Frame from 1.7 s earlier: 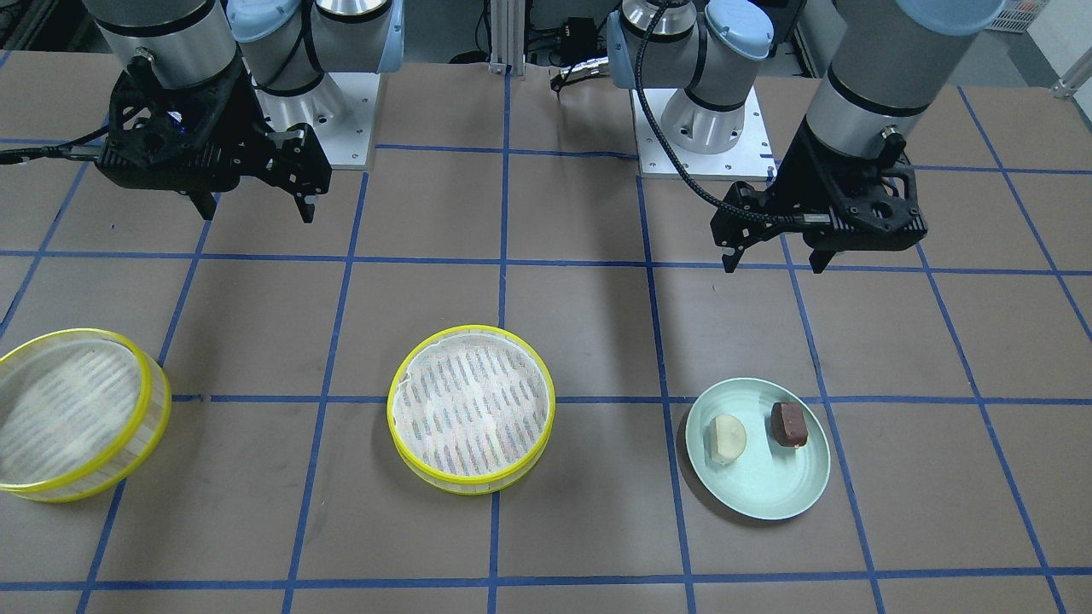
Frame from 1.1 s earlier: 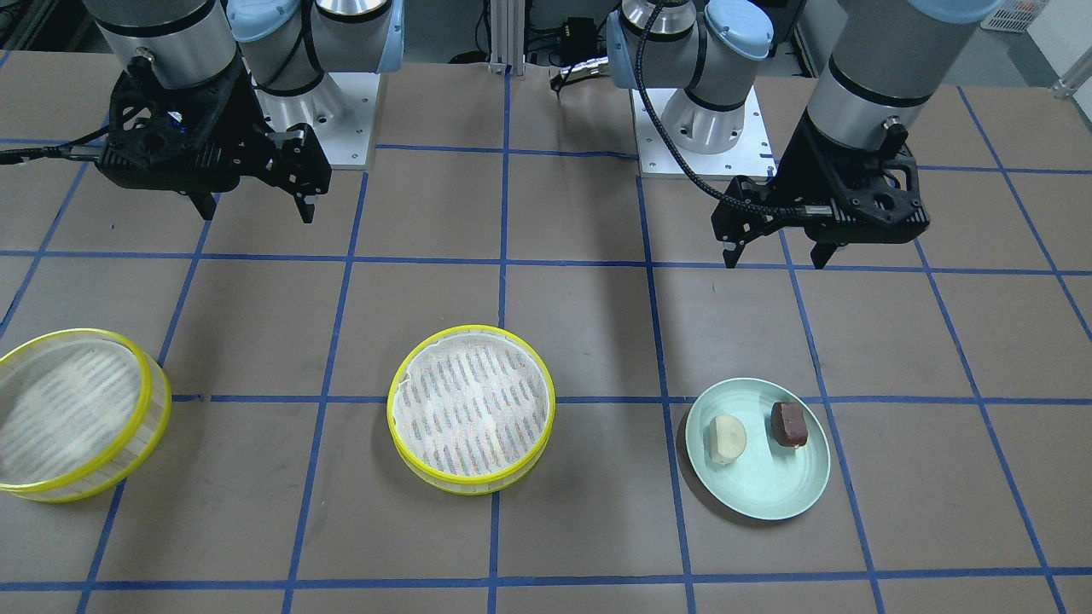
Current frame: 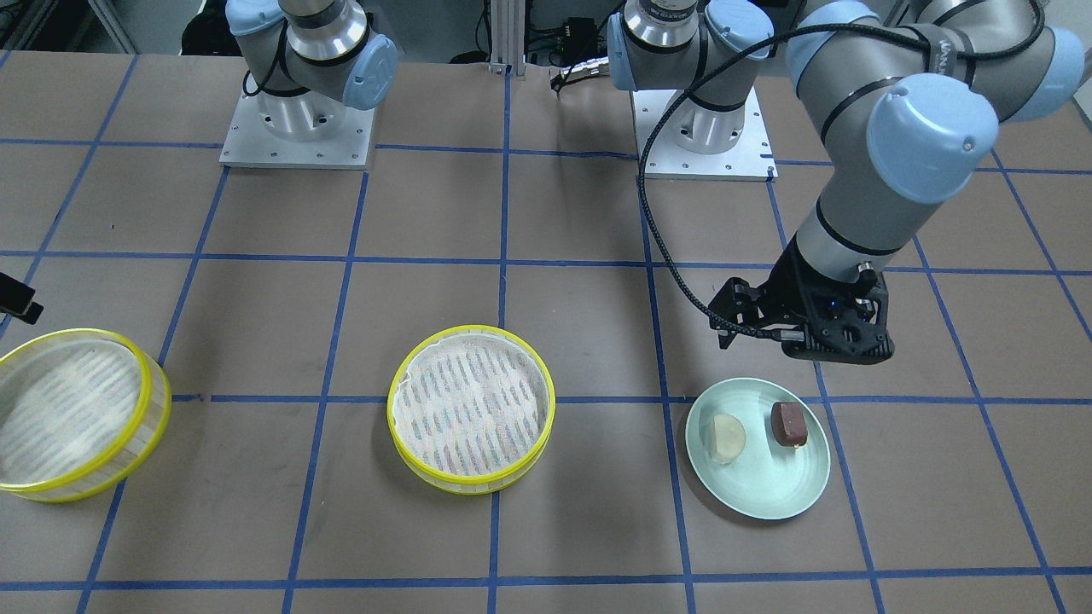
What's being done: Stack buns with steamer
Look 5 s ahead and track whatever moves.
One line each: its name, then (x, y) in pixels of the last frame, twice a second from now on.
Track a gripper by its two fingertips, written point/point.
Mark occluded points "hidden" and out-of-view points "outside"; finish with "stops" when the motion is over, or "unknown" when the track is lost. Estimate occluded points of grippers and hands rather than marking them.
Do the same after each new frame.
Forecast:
yellow-rimmed steamer tray: (73, 414) (73, 414) (73, 414) (73, 414) (75, 410) (76, 405) (78, 400) (82, 394) (86, 389) (100, 392) (135, 403)
white bun: (727, 438) (727, 438) (727, 438) (727, 438) (702, 440) (676, 442) (640, 435) (590, 417) (541, 398) (526, 392) (526, 392)
robot's left gripper: (799, 347)/(725, 341) (781, 416)/(713, 398) (773, 440)/(715, 419) (752, 447)/(698, 427) (733, 446)/(711, 438) (713, 444)/(704, 443) (605, 428)/(599, 428) (515, 403)/(508, 403) (525, 393)/(490, 393) (539, 390)/(479, 391) (603, 404)/(537, 406)
robot's right gripper: (34, 314)/outside outside outside (11, 394)/outside (9, 399)/outside (1, 403)/outside outside outside outside (8, 386)/outside (82, 389)/(74, 389)

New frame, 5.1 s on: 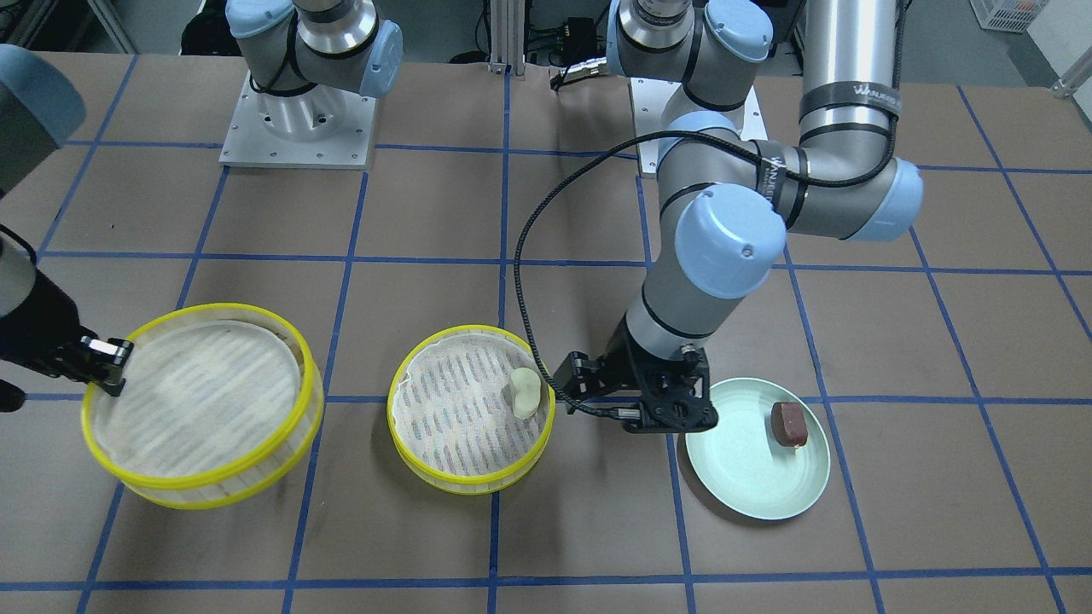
yellow-rimmed steamer tray: (203, 406) (324, 402) (411, 392) (464, 380) (471, 381) stops
robot's left gripper: (636, 406)/(568, 407) (766, 403)/(695, 403) (818, 420)/(752, 408) (818, 437)/(758, 422) (801, 437)/(757, 426) (788, 439)/(778, 437) (790, 439)/(780, 438) (749, 422)/(741, 422) (699, 403)/(690, 403) (590, 376)/(582, 376) (534, 362)/(526, 363)
robot's right gripper: (118, 388)/(111, 387) (289, 375)/(282, 373) (368, 362)/(361, 361) (391, 356)/(385, 355) (394, 362)/(387, 361) (394, 368)/(388, 367) (393, 374)/(386, 372) (394, 374)/(386, 373) (405, 377)/(354, 368) (338, 353)/(266, 342) (296, 246)/(211, 235)

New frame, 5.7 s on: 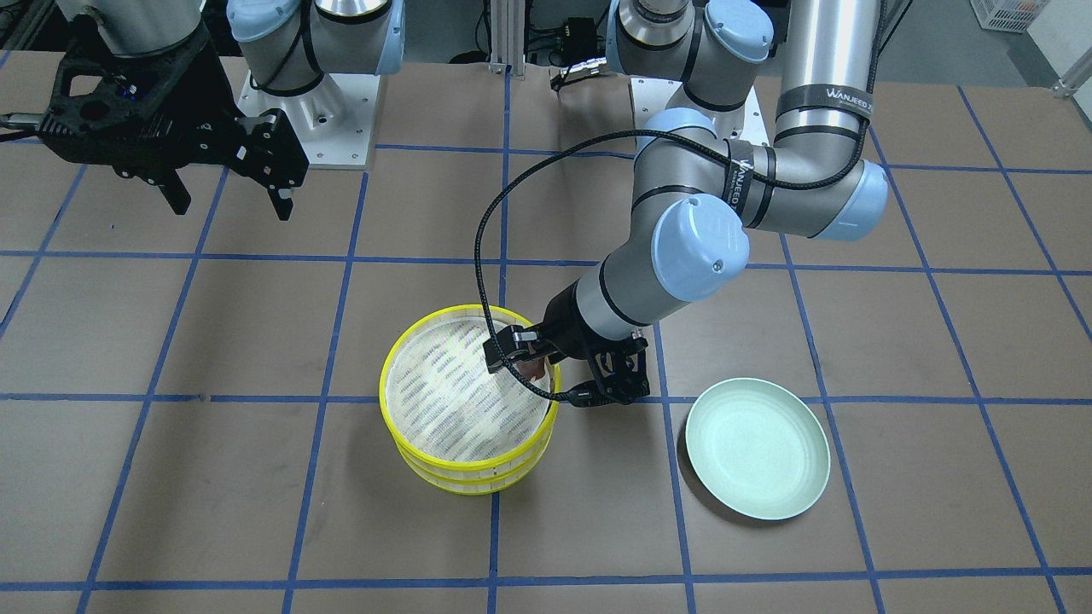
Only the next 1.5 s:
brown bun: (532, 365) (523, 366) (514, 367) (507, 368)
robot's left gripper: (543, 358)/(493, 366) (559, 358)/(498, 366) (659, 360)/(589, 360) (761, 318)/(685, 314)

